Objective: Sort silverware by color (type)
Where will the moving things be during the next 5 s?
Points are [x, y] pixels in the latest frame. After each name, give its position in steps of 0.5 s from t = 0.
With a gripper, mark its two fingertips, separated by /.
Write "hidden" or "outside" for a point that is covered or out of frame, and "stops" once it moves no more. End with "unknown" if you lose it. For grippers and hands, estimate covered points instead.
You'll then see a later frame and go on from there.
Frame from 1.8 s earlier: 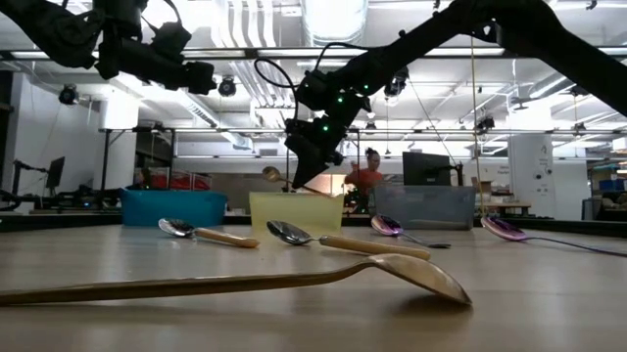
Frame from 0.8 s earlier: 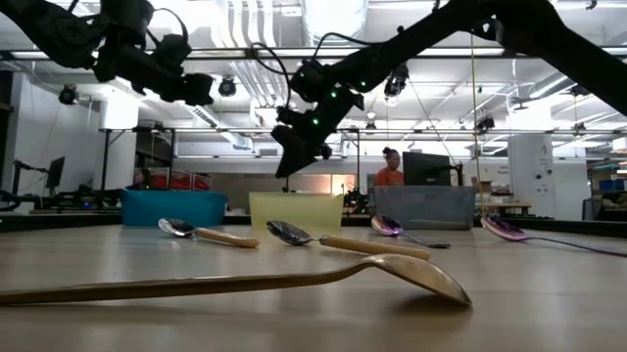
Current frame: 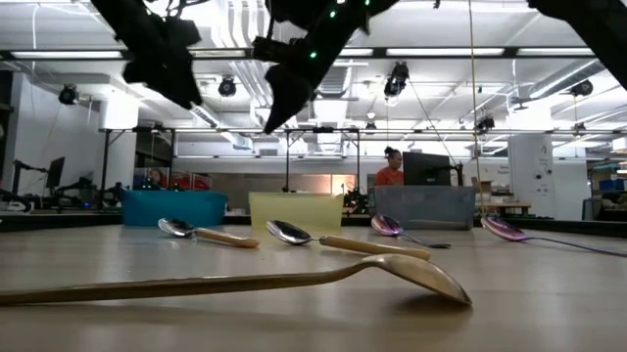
silver spoon with wooden handle: [207, 234] [207, 234] [207, 234] [207, 234] [207, 234] [207, 234] [219, 234] [210, 233] [196, 233] [185, 233] [185, 233]
robot's left gripper: [190, 108]/[199, 105] [138, 126]/[144, 119] [156, 158]/[161, 154] [164, 143]/[166, 146] [165, 108]/[171, 110] [163, 100]/[169, 101] [163, 101]/[169, 101] [163, 101]/[169, 101] [163, 100]/[169, 101] [181, 75]/[186, 76] [181, 90]/[176, 87]
robot's right gripper: [267, 129]/[269, 128] [315, 123]/[315, 124] [318, 135]/[319, 135] [278, 99]/[284, 105] [221, 167]/[234, 169] [186, 212]/[201, 213] [200, 234]/[213, 232] [179, 231]/[181, 231] [188, 150]/[188, 150] [281, 105]/[281, 105] [246, 144]/[246, 144]

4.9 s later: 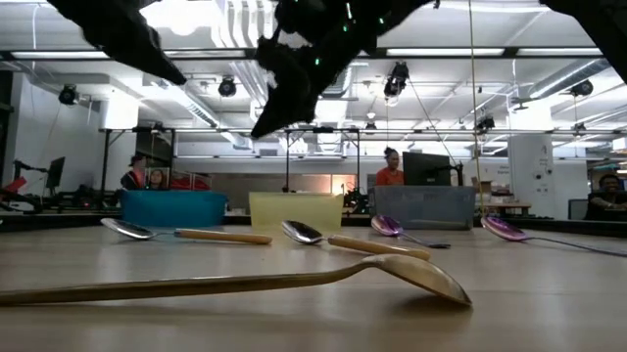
silver spoon with wooden handle: [185, 233] [185, 233] [185, 233] [187, 234] [209, 193] [230, 152] [276, 129] [349, 150] [391, 170] hidden hidden
robot's left gripper: [184, 82]/[181, 82] [149, 148]/[139, 138] [121, 208]/[118, 203] [123, 210]/[120, 205] [151, 141]/[146, 130] [166, 52]/[159, 37] [173, 52]/[168, 42] [189, 42]/[190, 40] [198, 35]/[200, 33] stops
robot's right gripper: [254, 133]/[254, 133] [218, 151]/[220, 152] [181, 217]/[198, 217] [180, 280]/[186, 277] [165, 234]/[167, 234] [180, 134]/[182, 134] [264, 133]/[265, 133] [339, 155]/[340, 155] [379, 174]/[379, 174] [406, 199]/[406, 199] [408, 203]/[408, 203]

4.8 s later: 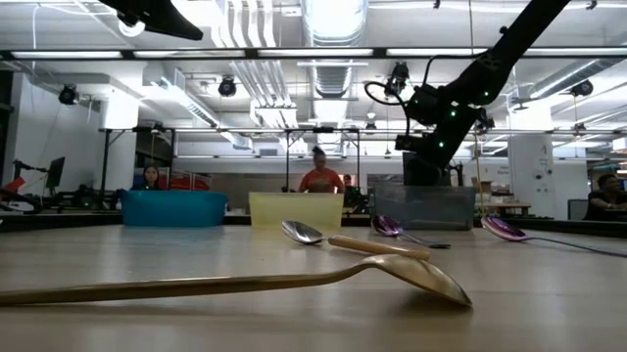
robot's left gripper: [198, 38]/[201, 37] [198, 38]/[201, 38] [198, 39]/[201, 38] [197, 40]/[201, 38] [181, 88]/[187, 84] [80, 165]/[88, 163] outside outside outside outside outside
robot's right gripper: [408, 203]/[408, 203] [408, 204]/[409, 203] [408, 204]/[409, 203] [400, 191]/[404, 191] [374, 139]/[377, 140] [358, 125]/[361, 126] [354, 120]/[357, 122] [348, 110]/[350, 111] stops

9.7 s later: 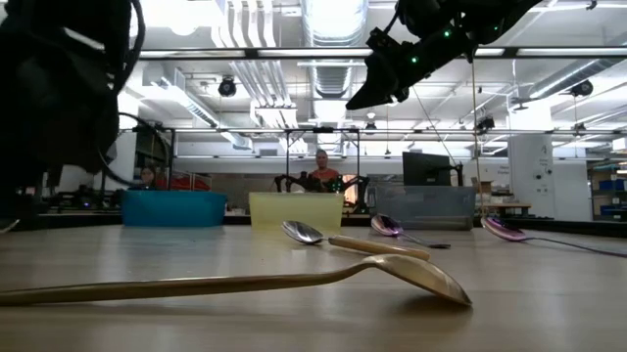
gold spoon: [4, 228] [4, 228] [4, 228] [4, 228] [12, 229] [26, 231] [37, 233] [37, 233] [89, 204] [141, 175] [193, 146]
robot's left gripper: outside outside outside outside outside [86, 219]/[86, 219] [68, 187]/[68, 187] [15, 214]/[16, 214] [12, 237]/[23, 242] [52, 234]/[53, 234] [210, 136]/[210, 136]

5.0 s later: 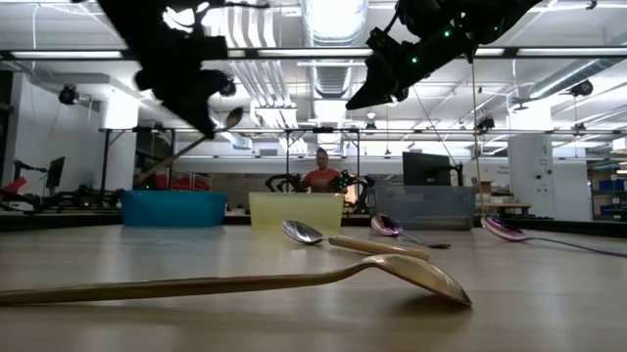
gold spoon: [193, 146] [229, 131] [265, 116] [280, 111] [281, 113] [283, 118] [293, 129] [305, 135] [297, 132] [288, 124] [288, 118]
robot's left gripper: [210, 136]/[210, 136] [269, 116]/[269, 116] [279, 113]/[279, 113] [286, 98]/[286, 98] [284, 110]/[284, 110] [285, 110]/[285, 110] [289, 111]/[292, 110] [273, 110]/[272, 109] [259, 113]/[260, 111] [271, 131]/[272, 126] [288, 133]/[288, 127]
robot's right gripper: [347, 108]/[349, 108] [337, 103]/[339, 110] [317, 106]/[323, 112] [306, 80]/[312, 85] [287, 86]/[294, 91] [290, 97]/[291, 97] [291, 107]/[291, 107] [301, 121]/[301, 121] [284, 109]/[284, 109] [277, 90]/[277, 90] [275, 89]/[275, 89]

